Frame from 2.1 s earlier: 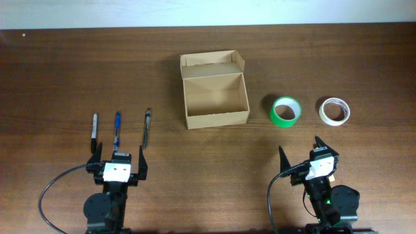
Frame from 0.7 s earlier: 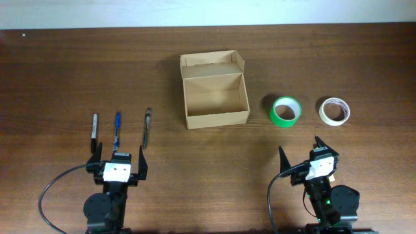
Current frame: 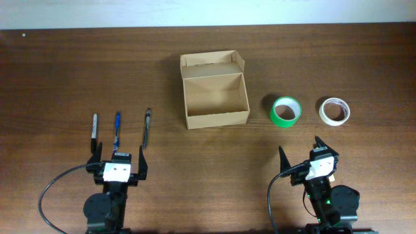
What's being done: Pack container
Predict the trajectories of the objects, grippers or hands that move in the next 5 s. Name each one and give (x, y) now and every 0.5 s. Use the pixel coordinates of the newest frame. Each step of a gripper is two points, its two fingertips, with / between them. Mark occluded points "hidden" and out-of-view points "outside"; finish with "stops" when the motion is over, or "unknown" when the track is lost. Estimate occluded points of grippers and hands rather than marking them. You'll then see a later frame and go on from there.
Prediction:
green tape roll: (285, 112) (285, 112) (285, 112) (285, 112) (285, 112) (289, 110) (292, 108) (280, 105) (243, 100) (212, 97) (208, 99)
robot's left gripper: (103, 144)/(139, 147) (109, 140)/(145, 145) (97, 90)/(131, 92) (95, 79)/(125, 79) stops
robot's right gripper: (282, 148)/(315, 138) (280, 150)/(311, 141) (292, 110)/(328, 102) (284, 89)/(315, 92) (290, 108)/(316, 114) (293, 114)/(313, 119) (301, 121)/(302, 121) (303, 80)/(303, 80) (229, 69)/(229, 69) (220, 94)/(220, 94) (208, 93)/(209, 93)

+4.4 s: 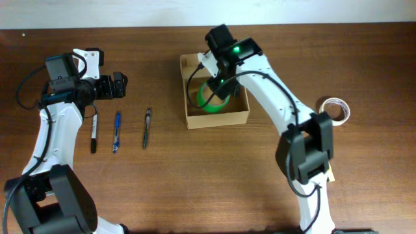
green tape roll: (213, 97) (209, 99) (204, 101) (200, 103) stops
white tape roll: (334, 111) (334, 111) (334, 111) (334, 111) hidden (334, 111) (334, 113) (333, 115) (333, 116) (321, 58) (235, 86)
robot's right gripper: (221, 90)/(221, 90) (209, 94)/(209, 94) (209, 96)/(209, 96) (207, 104)/(215, 96) (242, 42)/(261, 30) (341, 81)/(361, 86) (340, 108)/(355, 117) (338, 117)/(350, 124) (343, 124)/(343, 124) (334, 62)/(335, 62) (213, 78)/(213, 78)

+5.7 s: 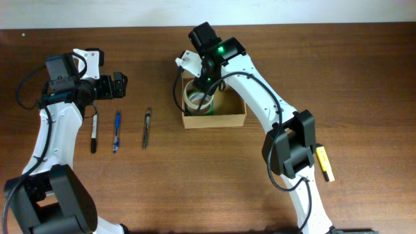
yellow highlighter: (324, 162) (324, 162) (324, 162) (324, 162) (324, 162) (324, 162) (324, 162) (321, 164) (320, 143) (319, 117) (263, 67)
robot's right gripper: (204, 84)/(204, 84) (202, 88)/(206, 81) (207, 85)/(215, 74) (332, 50)/(358, 45) (318, 125)/(342, 124) (314, 153)/(338, 150) (310, 162)/(330, 158) (314, 158)/(322, 157) (318, 153)/(320, 153) (317, 106)/(319, 106) (251, 61)/(252, 60)

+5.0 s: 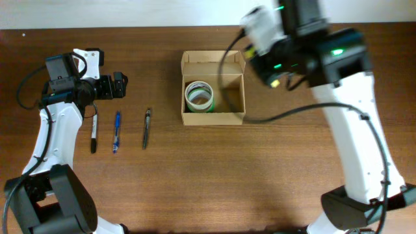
yellow highlighter: (263, 67) (215, 81) (215, 100) (214, 107) (213, 111) (212, 113) stops
robot's left gripper: (97, 81)/(126, 80) (97, 81)/(126, 80) (97, 81)/(126, 80) (97, 81)/(126, 80) (97, 81)/(126, 80) (97, 81)/(126, 80) (97, 81)/(126, 80) (107, 92)/(134, 89) (84, 113)/(116, 107) (72, 130)/(99, 125) (90, 138)/(107, 135)
robot's right gripper: (251, 61)/(252, 60) (204, 82)/(204, 81) (207, 100)/(207, 99) (207, 108)/(207, 106) (205, 115)/(205, 110) (211, 107)/(212, 97) (251, 47)/(272, 25) (338, 42)/(378, 44) (343, 56)/(374, 66) (339, 59)/(370, 69) (339, 59)/(370, 69)

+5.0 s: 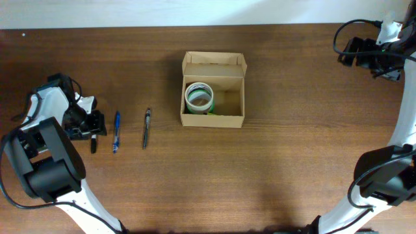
black-capped marker: (94, 133) (96, 133) (97, 132) (129, 99) (183, 72) (213, 99) (213, 111) (216, 115) stops
robot's left gripper: (90, 138)/(107, 135) (92, 134)/(101, 133) (99, 131)/(99, 131) (116, 86)/(116, 86) (200, 67)/(200, 68) (214, 103)/(215, 103) (212, 112)/(212, 113) (213, 99)/(215, 114) (158, 51)/(174, 66) (108, 116)/(125, 117) (113, 130)/(129, 129)

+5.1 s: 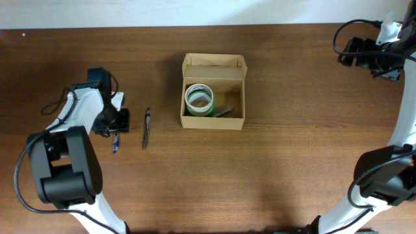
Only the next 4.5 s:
blue pen: (116, 132) (116, 132) (116, 133) (141, 85) (192, 72) (209, 101) (210, 114) hidden hidden hidden
robot's left gripper: (111, 132)/(127, 132) (112, 132)/(122, 132) (117, 133)/(118, 133) (119, 77)/(119, 77) (200, 72)/(200, 72) (211, 107)/(211, 108) (210, 119)/(210, 119) (210, 106)/(211, 118) (158, 62)/(168, 76) (127, 119)/(141, 122)

